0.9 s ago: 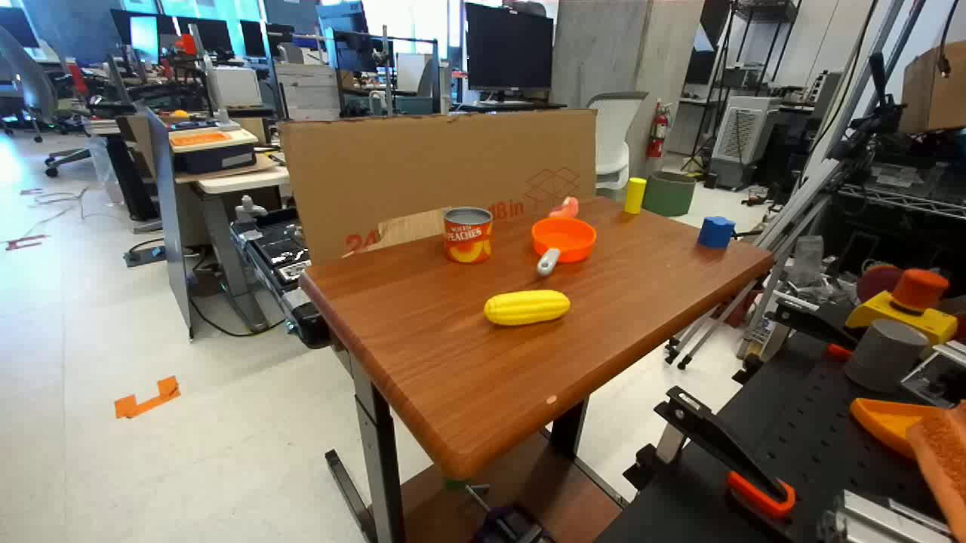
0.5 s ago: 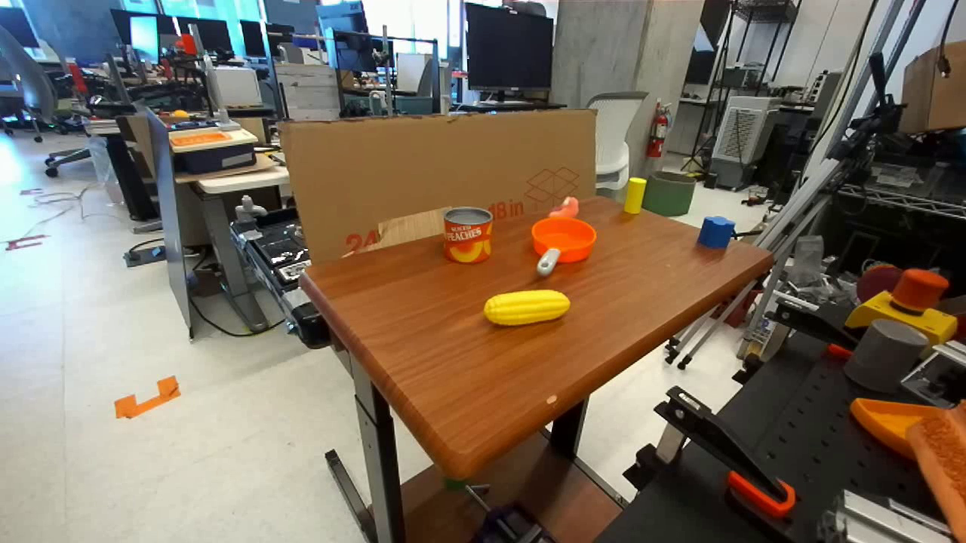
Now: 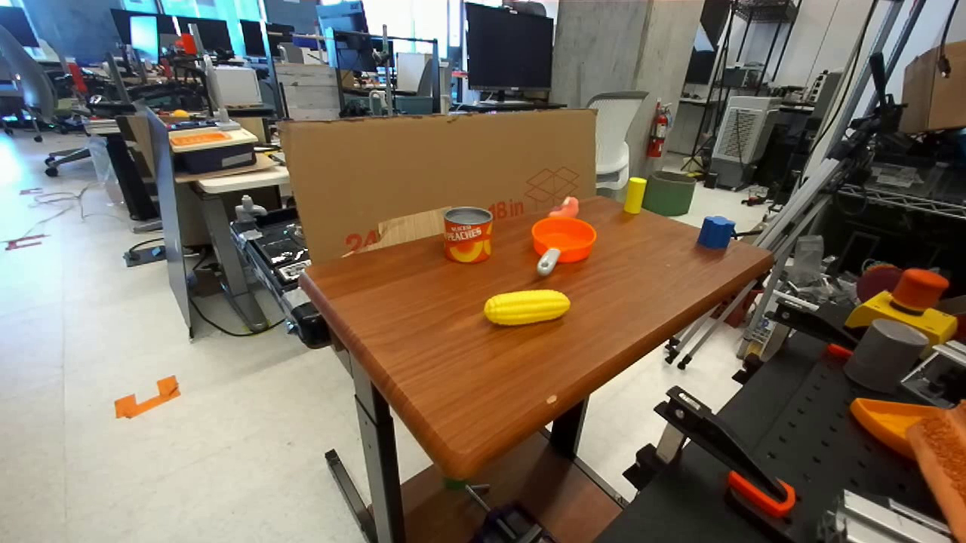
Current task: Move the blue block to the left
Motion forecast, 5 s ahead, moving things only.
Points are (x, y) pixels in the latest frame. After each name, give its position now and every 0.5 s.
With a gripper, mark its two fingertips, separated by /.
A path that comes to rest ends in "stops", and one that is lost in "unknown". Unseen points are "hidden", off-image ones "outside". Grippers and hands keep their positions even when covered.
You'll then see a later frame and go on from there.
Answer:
blue block: (715, 232) (715, 232) (715, 232) (715, 232) (715, 232) (715, 232) (715, 232) (703, 232) (676, 235) (669, 239) (663, 243)
gripper: outside (779, 93)/(748, 81) (717, 162)/(675, 156) (705, 209)/(661, 209) (704, 224)/(658, 226) (725, 227)/(675, 232) (725, 237)/(682, 243) (712, 240)/(688, 244) (682, 244)/(659, 247) (663, 251)/(642, 257) (672, 255)/(637, 267)

